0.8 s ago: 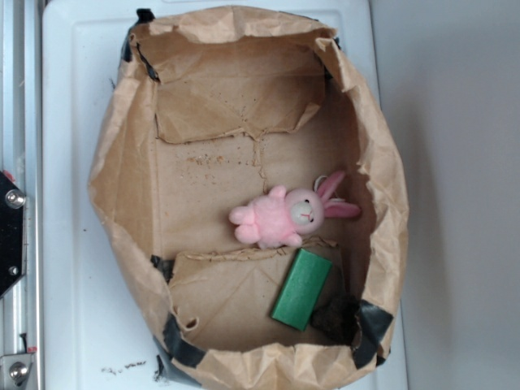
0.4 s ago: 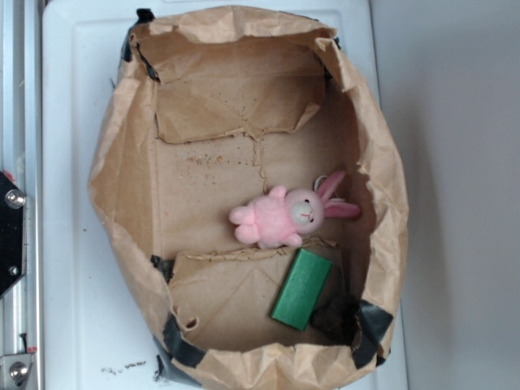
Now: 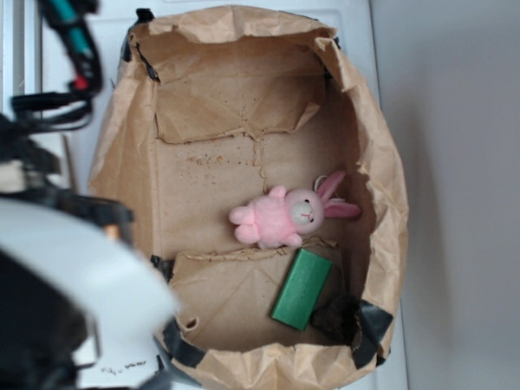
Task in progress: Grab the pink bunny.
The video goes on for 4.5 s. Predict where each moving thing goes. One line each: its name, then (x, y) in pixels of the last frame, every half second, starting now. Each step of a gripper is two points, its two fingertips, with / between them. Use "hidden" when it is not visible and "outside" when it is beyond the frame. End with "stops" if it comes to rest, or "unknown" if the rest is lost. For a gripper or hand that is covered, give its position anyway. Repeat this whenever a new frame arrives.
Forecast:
pink plush bunny: (289, 214) (289, 214) (289, 214) (289, 214) (289, 214) (289, 214) (289, 214) hidden (270, 201) (266, 175)
black robot gripper: (32, 199)/(28, 317) (181, 197)/(181, 311) (238, 167)/(236, 280) (253, 150)/(249, 261) (256, 154)/(252, 259) (268, 163)/(266, 261) (287, 175)/(286, 265) (274, 186)/(273, 256) (261, 184)/(259, 236) (256, 156)/(253, 207)

